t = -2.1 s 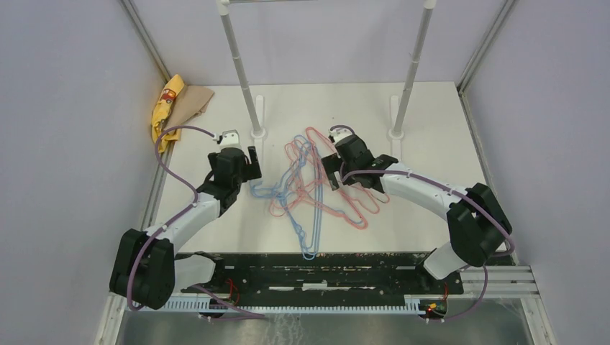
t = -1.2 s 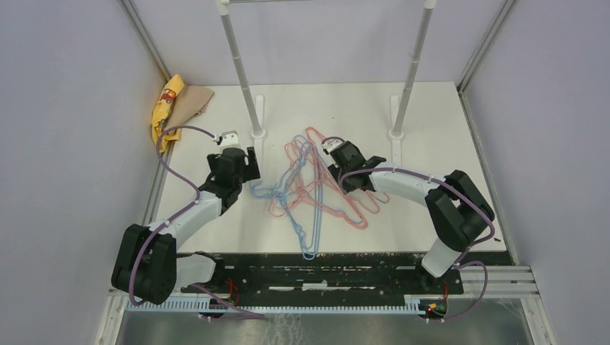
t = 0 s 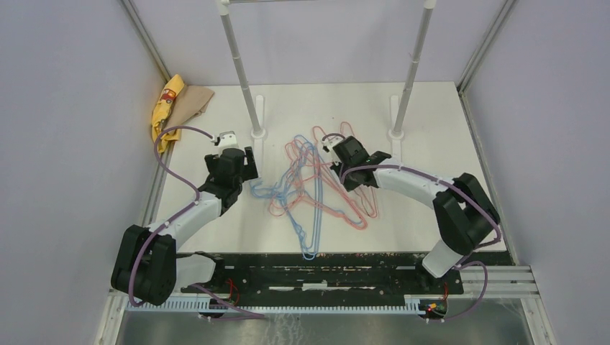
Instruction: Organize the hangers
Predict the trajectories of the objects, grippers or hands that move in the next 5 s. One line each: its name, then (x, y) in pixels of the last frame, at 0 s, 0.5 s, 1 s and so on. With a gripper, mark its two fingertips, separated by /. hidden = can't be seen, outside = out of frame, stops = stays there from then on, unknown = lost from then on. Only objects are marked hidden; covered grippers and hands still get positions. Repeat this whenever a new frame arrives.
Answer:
pink wire hanger: (347, 170) (324, 118) (296, 65) (288, 52) (286, 52) (287, 56) (288, 57) (289, 56) (289, 54) stops
pink wire hanger: (333, 176) (333, 176) (333, 176) (333, 176) (333, 176) (333, 176) (333, 176) (333, 176) (333, 175) (335, 173) (338, 165)
robot's right gripper: (347, 183)/(347, 183) (325, 145)/(325, 145) (293, 87)/(293, 87) (284, 66)/(284, 66) (280, 64)/(280, 64) (286, 85)/(298, 90) (331, 137)/(349, 134) (331, 192)/(343, 186) (330, 192)/(338, 188) (334, 187)/(335, 187) (332, 187)/(332, 187)

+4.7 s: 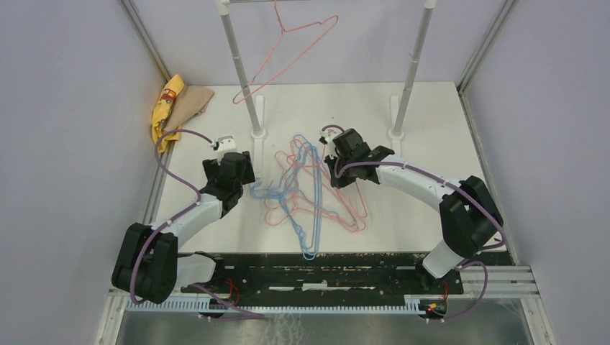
pink wire hanger: (335, 171) (341, 160) (360, 111) (336, 69) (321, 54) (310, 55) (313, 55) (306, 55) stops
pink wire hanger: (312, 196) (312, 199) (312, 199) (312, 199) (312, 199) (312, 199) (312, 199) (312, 199) (312, 199) (314, 198) (324, 189)
robot's right gripper: (332, 184)/(332, 184) (335, 182)/(335, 182) (354, 123)/(354, 123) (331, 74)/(331, 74) (318, 62)/(318, 62) (312, 67)/(321, 69) (332, 105)/(351, 102) (322, 202)/(332, 196) (313, 217)/(320, 210) (313, 216)/(317, 212) (315, 205)/(315, 205)

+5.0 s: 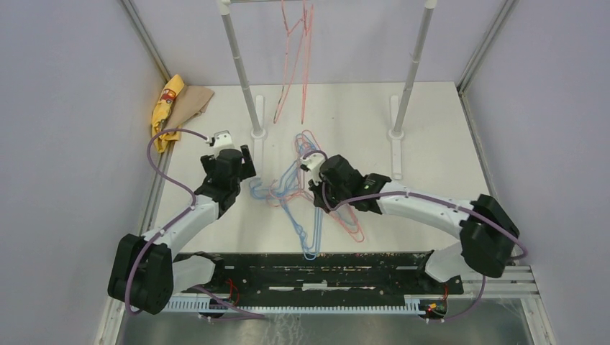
pink wire hanger: (325, 189) (357, 167) (361, 148) (356, 122) (352, 81) (347, 52) (343, 51) (337, 55) (335, 55) (341, 55) (342, 55)
robot's right gripper: (316, 203)/(316, 203) (345, 180)/(345, 180) (350, 160)/(350, 160) (350, 136)/(350, 136) (342, 88)/(342, 88) (339, 48)/(339, 48) (337, 43)/(337, 43) (333, 52)/(336, 55) (352, 100)/(368, 104) (346, 176)/(366, 172) (316, 217)/(327, 208)

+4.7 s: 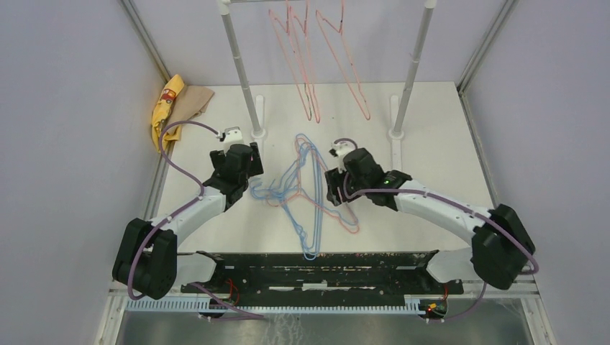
pink wire hanger: (315, 189) (316, 189) (318, 189) (322, 187) (340, 180) (371, 169) (377, 157) (387, 141) (372, 91) (371, 59) (370, 50)
blue wire hanger: (300, 197) (300, 197) (299, 202) (297, 213) stops
blue wire hanger: (297, 200) (297, 200) (297, 207) (297, 222) stops
robot's right gripper: (328, 197)/(343, 190) (315, 216)/(325, 207) (319, 214)/(323, 211) (321, 206)/(321, 206) (340, 209)/(340, 209) (367, 194)/(367, 194) (376, 187)/(376, 187) (385, 176)/(385, 176) (356, 125)/(356, 125) (367, 76)/(367, 76) (362, 59)/(362, 59)

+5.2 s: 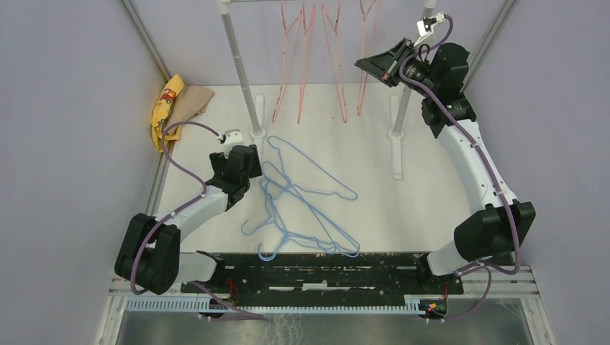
pink wire hanger: (335, 55) (334, 55) (333, 55) (338, 55) (337, 54) (336, 54) (336, 55) (336, 55) (336, 55) (336, 55) (321, 56)
pink wire hanger: (366, 50) (358, 52) (350, 55) (355, 55) (348, 55) (355, 55) (355, 55) (355, 55) (354, 55) (354, 55) (337, 56)
robot's left gripper: (226, 169)/(251, 163) (226, 169)/(251, 163) (226, 169)/(251, 163) (230, 158)/(255, 152) (232, 108)/(260, 99) (233, 129)/(260, 121) (230, 152)/(256, 145) (230, 159)/(256, 153) (231, 160)/(257, 154) (232, 162)/(257, 156) (232, 165)/(257, 159)
robot's right gripper: (359, 63)/(359, 63) (356, 74)/(356, 74) (358, 83)/(367, 88) (376, 96)/(392, 97) (386, 112)/(405, 111) (385, 87)/(404, 86) (366, 46)/(381, 46) (342, 40)/(358, 39) (345, 40)/(365, 37) (362, 41)/(378, 40) (353, 22)/(359, 22)

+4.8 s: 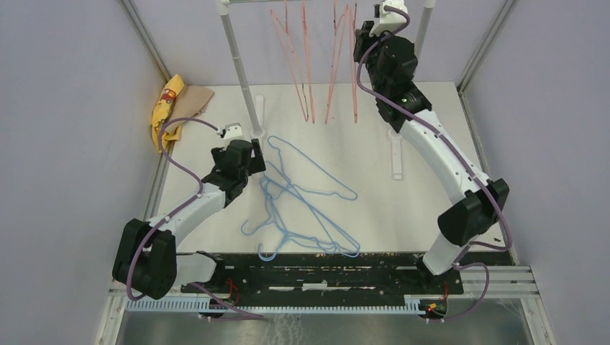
pink wire hanger: (290, 55) (267, 58) (245, 62) (250, 59) (253, 57) (251, 58) (252, 59) (255, 59) stops
pink wire hanger: (308, 55) (278, 58) (248, 62) (252, 59) (255, 57) (253, 58) (254, 59) (257, 59) stops
pink wire hanger: (335, 55) (293, 58) (251, 62) (253, 59) (256, 57) (256, 58) (256, 59) (259, 59) (263, 58) stops
pink wire hanger: (354, 55) (304, 58) (254, 62) (255, 59) (258, 57) (258, 58) (258, 59) (261, 59) (265, 58) stops
blue wire hanger: (304, 175) (304, 175) (304, 175) (304, 175) (304, 175) (304, 175) (304, 175) (304, 175) (305, 174) (312, 173) (331, 158)
robot's right gripper: (358, 29)/(363, 29) (331, 20)/(337, 18) (259, 40)/(268, 36) (250, 53)/(262, 47) (280, 76)/(310, 64) (320, 156)/(339, 142) (310, 188)/(320, 176) (305, 186)/(311, 179) (303, 193)/(309, 184) (307, 187)/(307, 187) (321, 170)/(321, 170)

